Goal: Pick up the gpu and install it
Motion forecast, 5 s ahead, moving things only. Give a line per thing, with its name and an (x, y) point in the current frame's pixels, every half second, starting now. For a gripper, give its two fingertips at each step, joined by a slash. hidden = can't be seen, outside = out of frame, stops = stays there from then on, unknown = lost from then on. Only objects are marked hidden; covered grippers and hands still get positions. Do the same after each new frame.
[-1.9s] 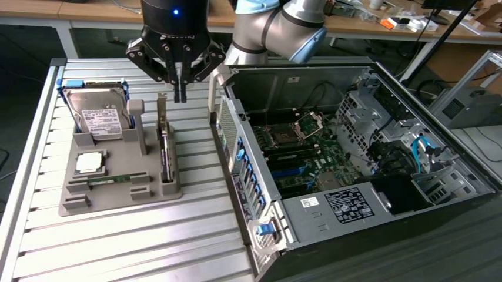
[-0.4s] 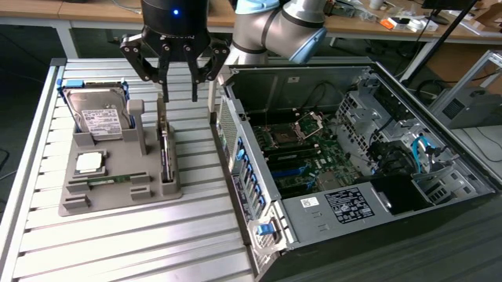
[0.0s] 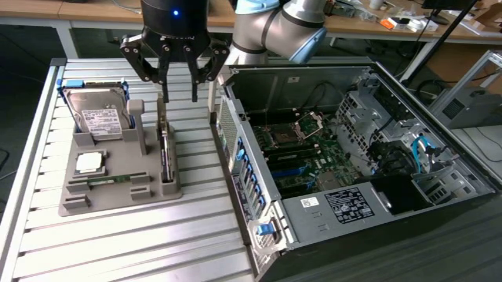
gripper: (192, 97)/(167, 98) (192, 98)/(167, 98) (192, 99)/(167, 99) (188, 104)/(163, 104) stops

